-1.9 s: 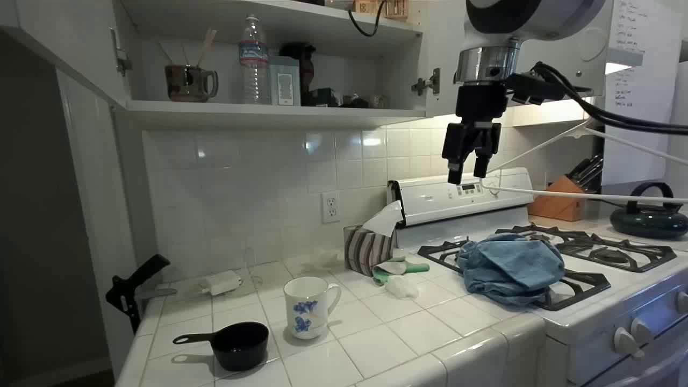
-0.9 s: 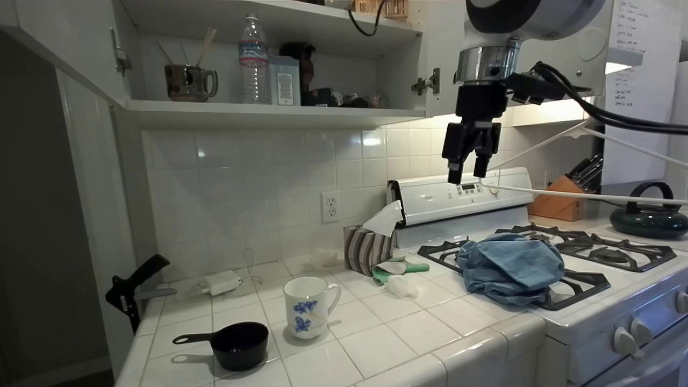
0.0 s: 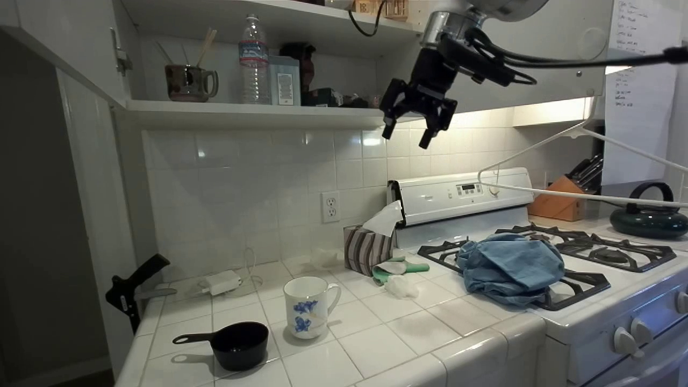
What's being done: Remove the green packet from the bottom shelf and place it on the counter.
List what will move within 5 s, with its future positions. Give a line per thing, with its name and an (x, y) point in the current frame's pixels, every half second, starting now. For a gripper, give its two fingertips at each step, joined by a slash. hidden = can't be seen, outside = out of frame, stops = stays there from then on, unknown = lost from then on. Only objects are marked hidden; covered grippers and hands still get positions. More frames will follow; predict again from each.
dark green packet: (320, 98) (320, 98) (320, 98) (320, 98) (320, 98) (320, 96) (320, 96) (320, 96) (321, 75) (351, 75) (402, 132)
gripper: (423, 148)/(389, 140) (386, 94)/(353, 78) (363, 82)/(337, 60) (359, 99)/(337, 76) (356, 107)/(337, 84) (341, 104)/(327, 86) (335, 101)/(331, 96) (330, 99)/(330, 98) (337, 67)/(337, 67) (373, 50)/(372, 50) (426, 106)/(425, 105)

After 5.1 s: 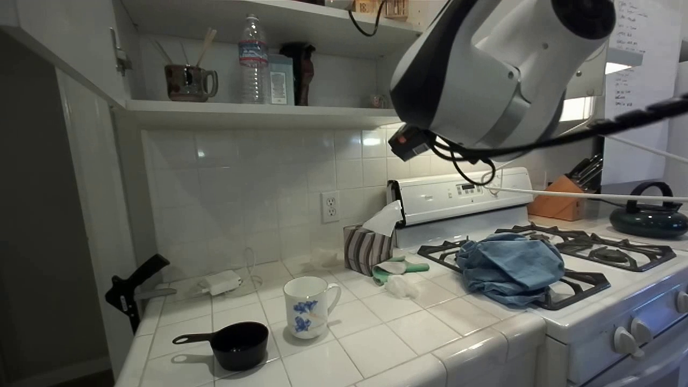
dark green packet: (410, 141) (441, 212) hidden hidden hidden hidden hidden hidden hidden hidden (348, 255)
gripper: (431, 118)/(430, 117) (449, 185)/(448, 184) (424, 202)/(423, 202) (372, 196)/(372, 196) (363, 202)/(363, 202) (361, 202)/(361, 202) (344, 214)/(344, 214) (348, 221)/(347, 221) stops

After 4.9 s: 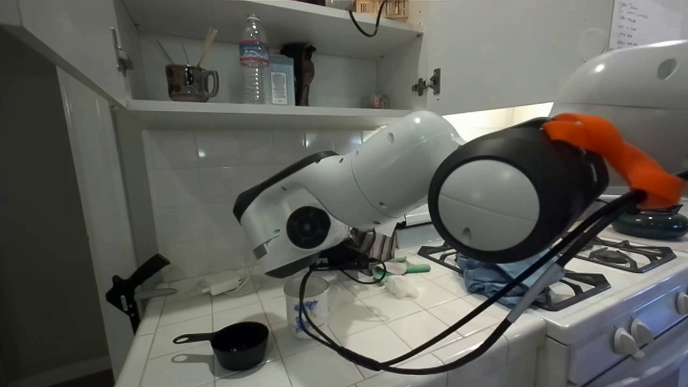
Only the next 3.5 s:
gripper: (346, 222)/(346, 222) (348, 222)/(347, 222) (350, 230)/(349, 230) (355, 231)/(344, 233) (349, 227)/(321, 229) (340, 210)/(308, 212) (342, 206)/(311, 217) (353, 231)/(322, 246)

